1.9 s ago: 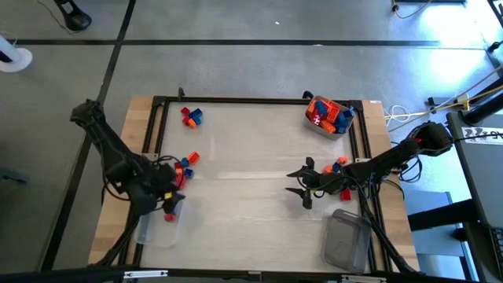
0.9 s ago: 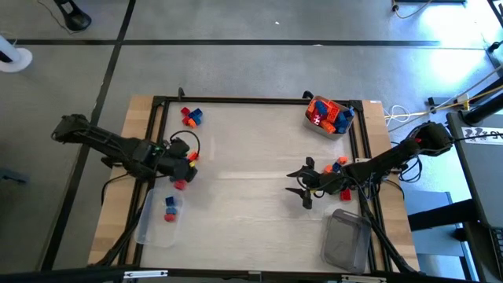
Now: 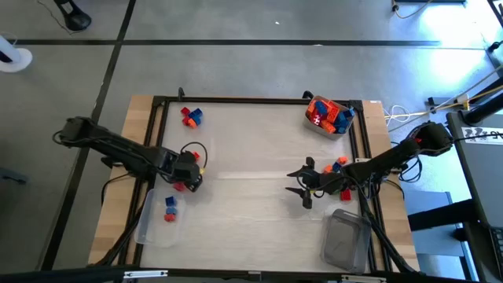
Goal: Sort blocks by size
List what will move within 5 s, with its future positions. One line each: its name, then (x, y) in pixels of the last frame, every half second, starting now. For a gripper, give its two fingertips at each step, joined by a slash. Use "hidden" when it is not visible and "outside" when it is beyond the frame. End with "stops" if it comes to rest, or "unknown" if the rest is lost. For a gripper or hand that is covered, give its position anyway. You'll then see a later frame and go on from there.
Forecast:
robot's left gripper: (188, 174)/(195, 179) (192, 175)/(198, 181) (195, 177)/(197, 180) (200, 179)/(202, 182) (186, 197)/(188, 201) (168, 216)/(170, 220) (164, 214)/(167, 220) (165, 209)/(170, 218) (179, 187)/(186, 195) (178, 172)/(186, 178) (179, 176)/(187, 182)

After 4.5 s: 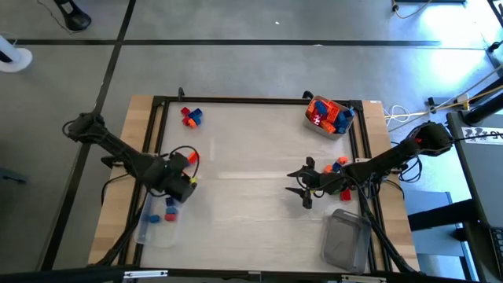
robot's left gripper: (178, 172)/(186, 178) (179, 176)/(187, 182) (178, 176)/(185, 182) (181, 180)/(188, 186) (184, 181)/(187, 185) (197, 182)/(201, 187) (191, 200)/(195, 206) (171, 219)/(173, 225) (164, 213)/(167, 219) (163, 210)/(167, 216) (160, 209)/(166, 219)

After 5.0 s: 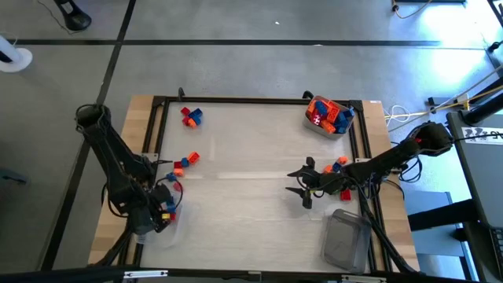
robot's left gripper: (160, 209)/(166, 219) (172, 195)/(179, 203) (180, 180)/(188, 188) (176, 166)/(186, 172) (175, 166)/(185, 170) (173, 166)/(184, 171) (175, 168)/(185, 172) (179, 169)/(188, 175) (179, 171)/(187, 177) (182, 172)/(186, 176) (188, 173)/(193, 177)

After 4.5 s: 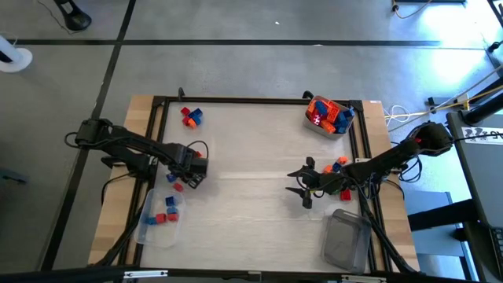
robot's left gripper: (182, 172)/(186, 176) (188, 173)/(193, 177) (183, 190)/(188, 195) (167, 202)/(172, 207) (162, 199)/(168, 206) (164, 197)/(173, 207) (180, 179)/(188, 189) (180, 160)/(190, 169) (184, 155)/(193, 163) stops

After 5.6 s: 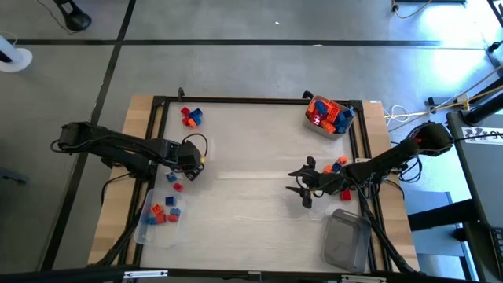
robot's left gripper: (187, 160)/(193, 165) (191, 160)/(195, 165) (194, 173)/(198, 178) (181, 198)/(183, 205) (168, 203)/(171, 210) (166, 201)/(170, 210) (177, 189)/(183, 197) (177, 165)/(185, 171) (175, 160)/(183, 166) (173, 160)/(183, 167) (177, 163)/(187, 170)

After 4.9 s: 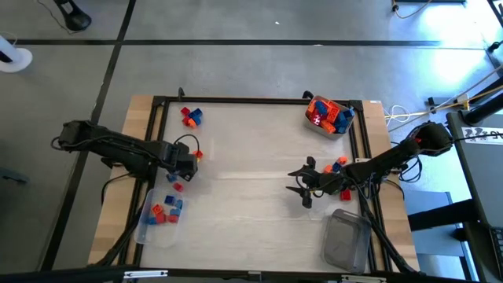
robot's left gripper: (176, 162)/(185, 169) (180, 165)/(186, 170) (186, 167)/(190, 171) (190, 177)/(194, 182) (175, 200)/(179, 205) (165, 205)/(168, 211) (165, 202)/(170, 212) (191, 181)/(194, 192) (218, 170)/(220, 183) (231, 165)/(232, 178) (229, 166)/(231, 178)
robot's right gripper: (286, 187)/(288, 175) (286, 187)/(288, 175) (286, 187)/(288, 175) (286, 187)/(288, 175) (286, 187)/(288, 175) (286, 187)/(288, 175) (286, 187)/(288, 175) (286, 184)/(289, 173) (306, 164)/(312, 154) (322, 167)/(329, 158) (326, 170)/(333, 162)

